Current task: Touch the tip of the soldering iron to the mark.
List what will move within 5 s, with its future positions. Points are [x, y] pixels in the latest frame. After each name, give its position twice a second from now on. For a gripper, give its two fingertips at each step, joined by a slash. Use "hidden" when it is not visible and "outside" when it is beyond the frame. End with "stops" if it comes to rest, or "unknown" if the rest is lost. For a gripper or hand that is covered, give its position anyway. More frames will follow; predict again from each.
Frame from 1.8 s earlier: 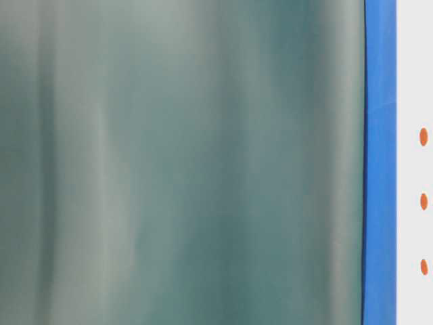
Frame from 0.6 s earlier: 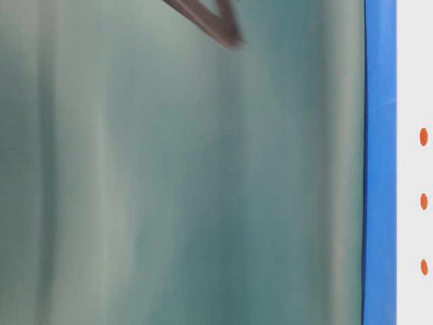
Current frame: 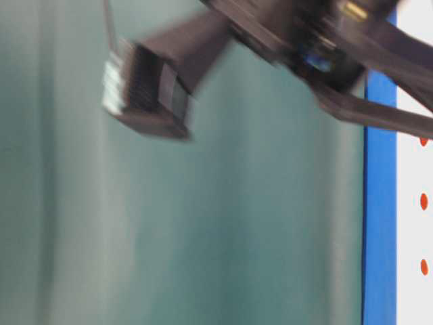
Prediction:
red-handled soldering iron: hidden hidden hidden hidden [381, 173] [363, 173] [324, 171] [294, 163] [301, 147] [311, 126] [320, 111]
black robot gripper: outside outside outside outside [413, 123]/[406, 126] [395, 125]/[388, 128] [348, 134]/[343, 137] [309, 137]/[306, 139] [314, 122]/[311, 124] [322, 100]/[319, 103] [329, 84]/[326, 87]

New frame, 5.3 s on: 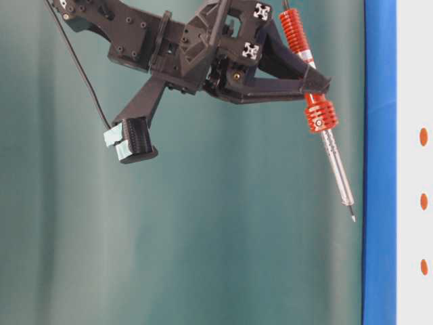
red-handled soldering iron: [320, 112] [333, 133] [369, 152] [387, 157] [387, 156] [388, 157] [388, 157] [371, 153] [328, 145] [286, 136] [272, 116]
black robot gripper: [329, 85]/[326, 87] [342, 106]/[339, 109] [378, 126]/[375, 128] [397, 130]/[393, 132] [397, 130]/[394, 132] [398, 131]/[395, 133] [398, 131]/[395, 133] [381, 127]/[377, 129] [339, 119]/[335, 121] [297, 110]/[294, 113] [282, 90]/[279, 93]

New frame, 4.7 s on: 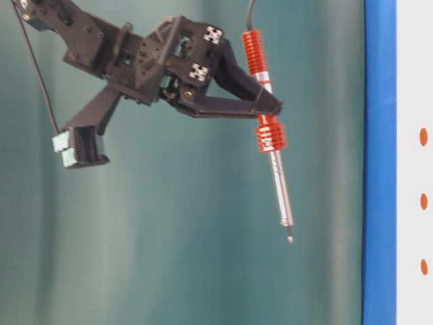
red-handled soldering iron: [271, 133] [272, 107] [273, 81] [297, 75] [337, 84] [377, 93] [387, 96] [388, 96] [389, 95] [390, 95] [376, 96]
black robot gripper: [281, 107]/[278, 110] [282, 80]/[279, 83] [283, 53]/[280, 56] [307, 47]/[304, 50] [347, 56]/[344, 59] [388, 65]/[384, 68] [397, 68]/[393, 71] [399, 68]/[395, 71] [400, 67]/[396, 70] [401, 67]/[397, 69] [387, 68]/[383, 71]

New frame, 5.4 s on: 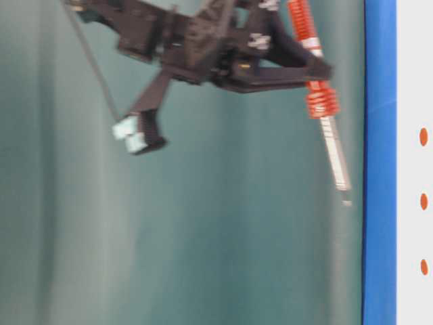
red-handled soldering iron: [322, 99] [267, 99] [273, 55] [285, 26] [332, 27] [371, 30] [378, 31] [385, 32] [389, 33] [389, 33] [383, 32]
black robot gripper: [332, 71]/[329, 74] [277, 72]/[274, 75] [283, 27]/[279, 30] [293, 0]/[289, 0] [339, 0]/[336, 1] [379, 0]/[375, 2] [386, 1]/[383, 3] [394, 2]/[391, 4] [398, 2]/[395, 5] [398, 2]/[395, 5] [392, 2]/[389, 4]

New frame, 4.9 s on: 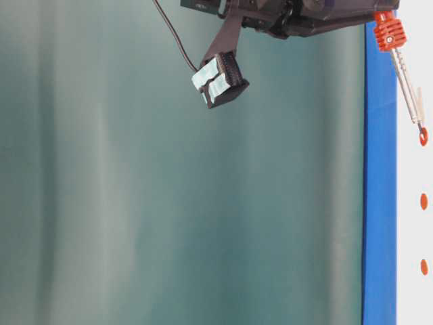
red-handled soldering iron: [389, 33] [360, 28] [324, 31] [288, 33] [285, 34] [328, 34] [363, 52] [368, 134] [374, 217] hidden hidden
black robot gripper: [398, 2]/[395, 5] [368, 0]/[365, 1] [333, 1]/[330, 3] [298, 3]/[294, 5] [277, 3]/[274, 6] outside outside outside [410, 188]/[403, 188] outside outside

